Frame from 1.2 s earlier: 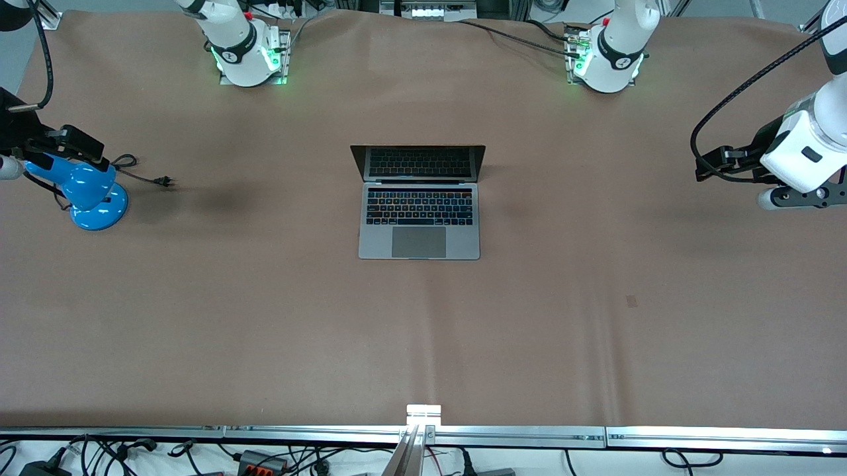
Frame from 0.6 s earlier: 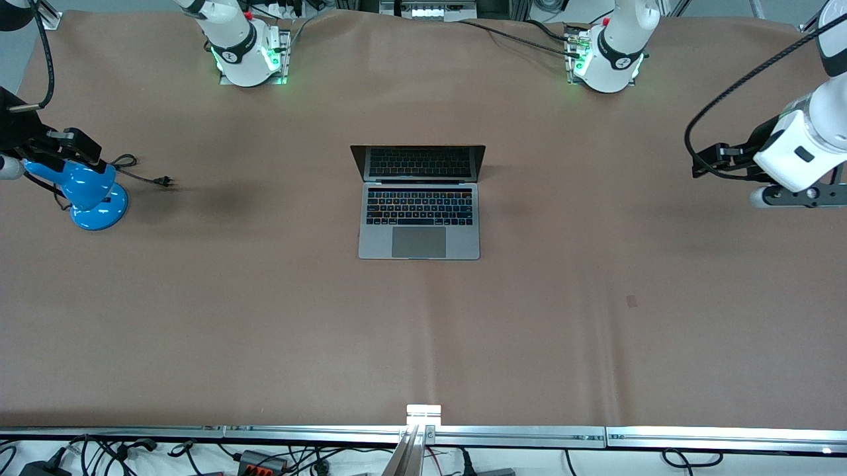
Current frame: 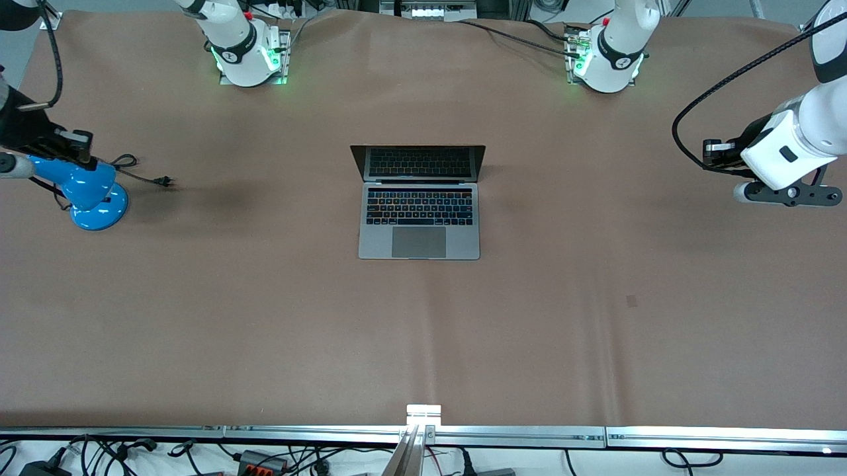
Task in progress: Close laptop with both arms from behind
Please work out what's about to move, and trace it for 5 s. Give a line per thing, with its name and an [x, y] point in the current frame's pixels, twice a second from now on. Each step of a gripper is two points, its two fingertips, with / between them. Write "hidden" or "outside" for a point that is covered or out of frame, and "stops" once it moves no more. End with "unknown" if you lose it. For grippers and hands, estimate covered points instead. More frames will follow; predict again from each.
silver laptop: [418, 202] [418, 202] [418, 202] [418, 202] [418, 202] [418, 210] [418, 220] stops
robot's left gripper: [703, 165]/[716, 165] [665, 161]/[666, 161] [532, 136]/[532, 136] [481, 110]/[482, 110] [462, 128]/[462, 128] [461, 157]/[461, 157] [464, 193]/[465, 193] [466, 211]/[467, 211] [465, 219]/[465, 219] [487, 219]/[488, 219] [601, 201]/[617, 203]
robot's right gripper: [94, 166]/[94, 166] [162, 167]/[162, 167] [263, 149]/[263, 149] [336, 126]/[336, 126] [361, 126]/[361, 126] [364, 146]/[365, 146] [370, 167]/[370, 167] [371, 214]/[371, 214] [371, 235]/[372, 235] [371, 236]/[371, 236] [309, 242]/[310, 242]

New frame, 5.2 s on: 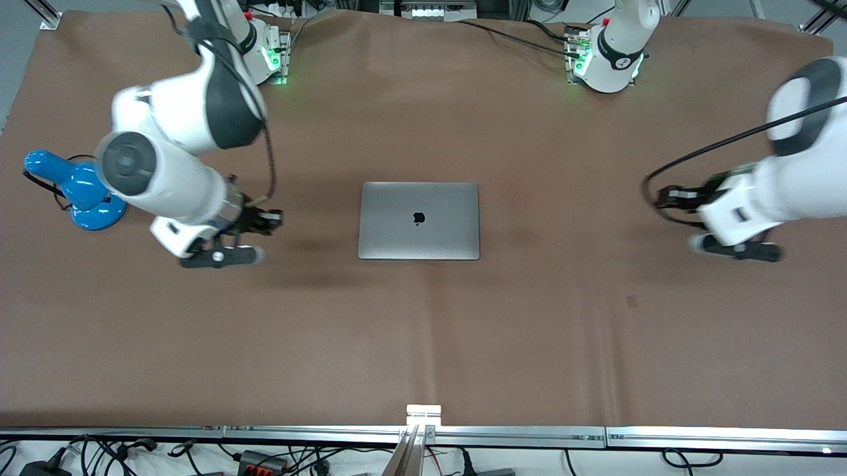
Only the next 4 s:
robot's left gripper: [657, 204]/[684, 208] [719, 187]/[768, 189] [709, 186]/[758, 185] [710, 186]/[759, 185] [710, 185]/[759, 185] [708, 183]/[757, 183] stops
robot's right gripper: [267, 231]/[267, 231] [178, 227]/[196, 225] [103, 232]/[152, 232] [54, 227]/[104, 229] [56, 204]/[107, 206] [66, 180]/[116, 182] [62, 170]/[112, 171] stops

